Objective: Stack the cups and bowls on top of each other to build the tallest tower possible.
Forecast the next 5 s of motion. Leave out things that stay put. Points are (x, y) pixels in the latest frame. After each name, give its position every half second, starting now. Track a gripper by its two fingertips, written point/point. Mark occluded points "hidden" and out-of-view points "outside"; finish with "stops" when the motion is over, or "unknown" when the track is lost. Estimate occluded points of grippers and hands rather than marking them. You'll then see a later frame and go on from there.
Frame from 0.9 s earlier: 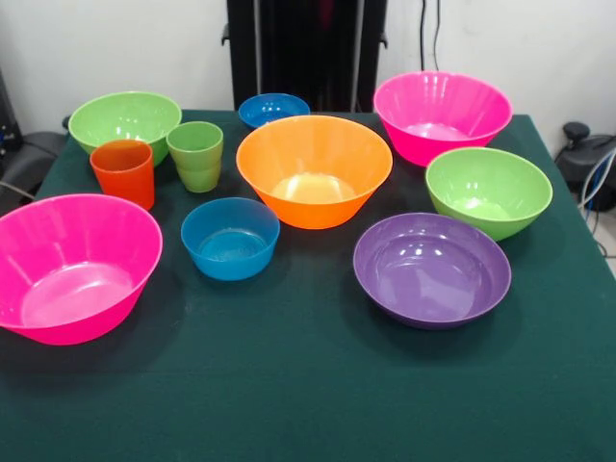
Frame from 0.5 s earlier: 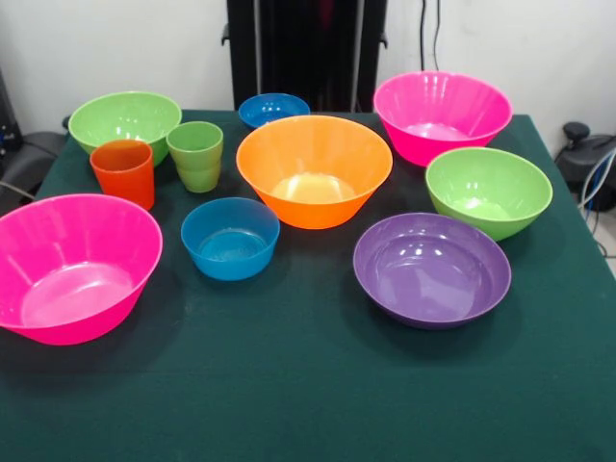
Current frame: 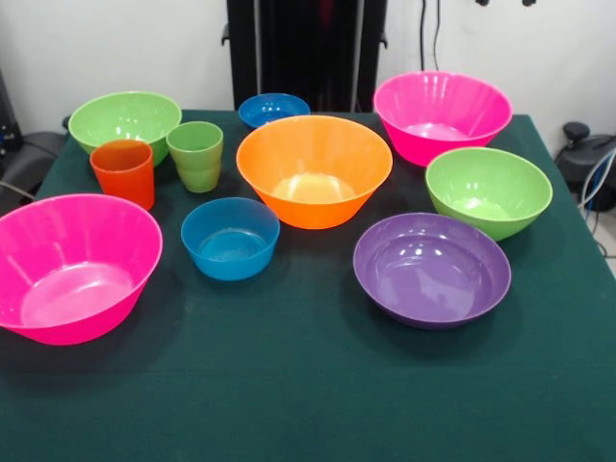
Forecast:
gripper: (527, 10)/(493, 9) (519, 33)/(485, 31) (514, 50)/(480, 47) (512, 61)/(479, 58) (512, 82)/(479, 80) (508, 104)/(475, 103) (506, 117)/(473, 116) (512, 119)/(480, 118) (522, 117)/(490, 116) (532, 113)/(499, 113) (530, 118)/(499, 116)

